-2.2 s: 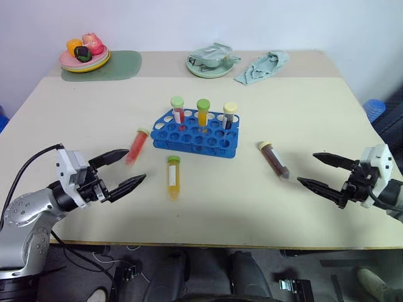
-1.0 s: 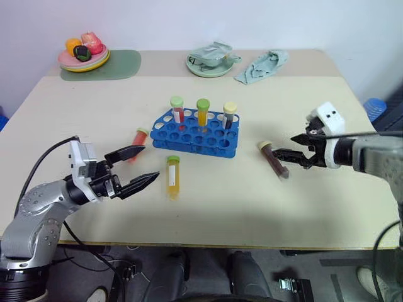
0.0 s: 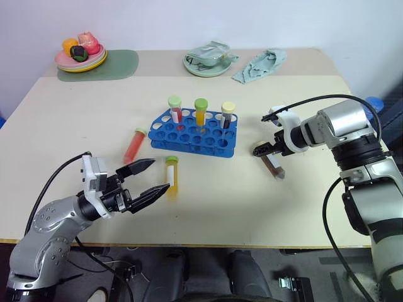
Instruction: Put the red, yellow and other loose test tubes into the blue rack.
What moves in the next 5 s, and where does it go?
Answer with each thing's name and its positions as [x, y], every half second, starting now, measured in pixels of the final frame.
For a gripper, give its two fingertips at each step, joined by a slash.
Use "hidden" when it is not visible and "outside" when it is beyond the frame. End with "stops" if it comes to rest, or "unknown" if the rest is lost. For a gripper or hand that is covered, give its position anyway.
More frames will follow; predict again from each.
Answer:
dark brown test tube with cream cap: [270, 160] [256, 146] [238, 129] [220, 111] [220, 120] [219, 129] [220, 132] [221, 134] [223, 135] stops
left gripper: [155, 160]/[170, 184] [147, 154]/[164, 176] [139, 146]/[157, 165] [130, 137]/[150, 154] [130, 135]/[150, 153] [129, 133]/[150, 152] [132, 134]/[152, 152] [135, 142]/[157, 156] [142, 157]/[163, 163] [165, 159]/[174, 161] [174, 155]/[186, 160]
right gripper: [269, 145]/[254, 153] [259, 132]/[245, 137] [245, 114]/[229, 118] [231, 97]/[213, 100] [231, 107]/[214, 110] [230, 117]/[213, 121] [230, 117]/[214, 124] [235, 121]/[219, 134] [249, 133]/[235, 158] [260, 148]/[253, 179] [260, 148]/[252, 179]

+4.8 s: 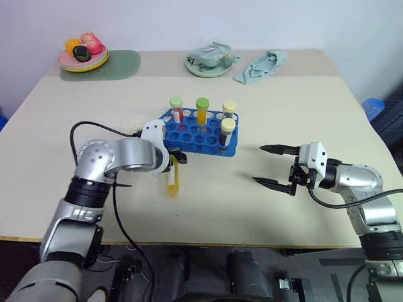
yellow test tube with green cap: [173, 177] [173, 177] [173, 176] [167, 150] [188, 105] [192, 113] [197, 121] [200, 133] stops
left gripper: [176, 155]/[186, 160] [171, 155]/[186, 159] [167, 157]/[178, 158] [162, 128]/[173, 129] [184, 80]/[201, 89] [189, 92]/[204, 100] [193, 103]/[208, 110] [196, 110]/[213, 121] [151, 96]/[179, 96] [117, 120]/[131, 123] [121, 125]/[133, 130]
right gripper: [259, 147]/[252, 177] [261, 150]/[253, 181] [259, 145]/[252, 177] [256, 143]/[249, 176] [254, 133]/[244, 163] [256, 132]/[245, 161] [258, 131]/[247, 160] [259, 130]/[247, 159] [258, 128]/[246, 158] [245, 124]/[234, 154] [245, 124]/[235, 154]

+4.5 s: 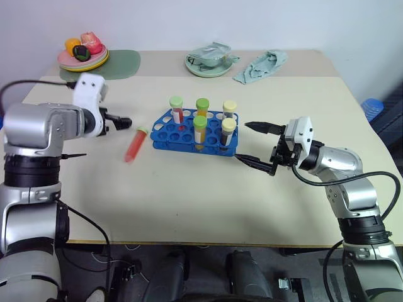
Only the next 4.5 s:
red test tube with light green cap: [136, 146] [132, 145] [129, 144] [126, 142] [127, 113] [165, 109] [169, 118] [175, 120] [176, 125] [173, 131]
left gripper: [117, 120]/[131, 123] [121, 125]/[133, 130] [124, 131]/[136, 136] [125, 131]/[135, 137] [123, 104]/[135, 108] [160, 96]/[176, 103] [165, 105]/[179, 111] [171, 107]/[184, 112] [173, 113]/[188, 120] [171, 110]/[192, 122]

